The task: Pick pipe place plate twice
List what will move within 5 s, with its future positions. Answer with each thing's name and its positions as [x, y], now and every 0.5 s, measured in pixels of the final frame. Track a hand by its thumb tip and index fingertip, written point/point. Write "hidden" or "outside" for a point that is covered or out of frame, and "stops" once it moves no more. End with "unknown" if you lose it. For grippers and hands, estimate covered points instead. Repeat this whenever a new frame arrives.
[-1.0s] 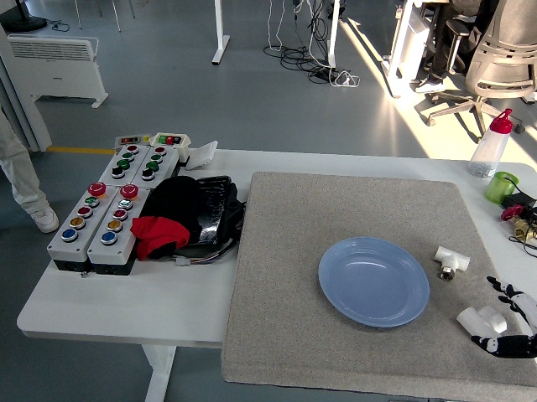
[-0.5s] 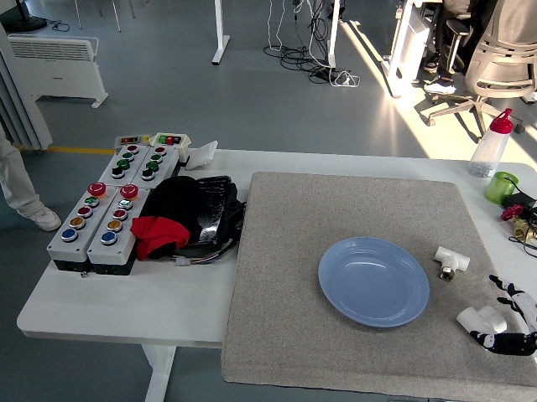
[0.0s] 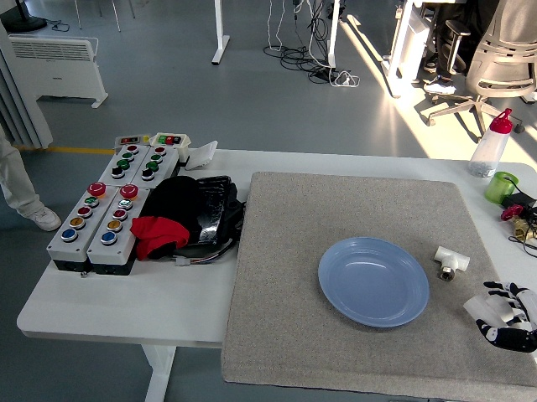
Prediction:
white plastic T pipe fitting: [487, 311] [481, 296] [441, 270] [383, 269] [353, 250] [354, 262] [354, 267] stops
white T pipe fitting with metal end: [451, 262] [451, 262] [451, 262] [451, 262] [451, 262] [451, 262] [451, 262] [451, 262] [450, 264] [454, 256] [453, 237]
black and white robot hand: [477, 322]/[485, 284] [471, 306]/[473, 278] [431, 280]/[431, 255] [383, 285]/[380, 256] [390, 280]/[396, 231] [431, 271]/[439, 224] [446, 275]/[450, 231] [441, 281]/[444, 241] [441, 283]/[442, 249] [444, 274]/[444, 240] [444, 256]/[443, 220]

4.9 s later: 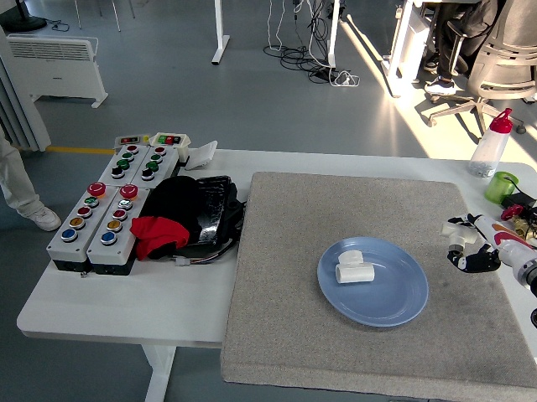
white T pipe fitting with metal end: [458, 237] [431, 234] [394, 274] [391, 295] stops
black and white robot hand: [449, 255]/[449, 220] [424, 256]/[420, 218] [390, 296]/[379, 257] [389, 311]/[383, 265] [389, 293]/[393, 236] [430, 236]/[450, 197] outside outside outside outside outside

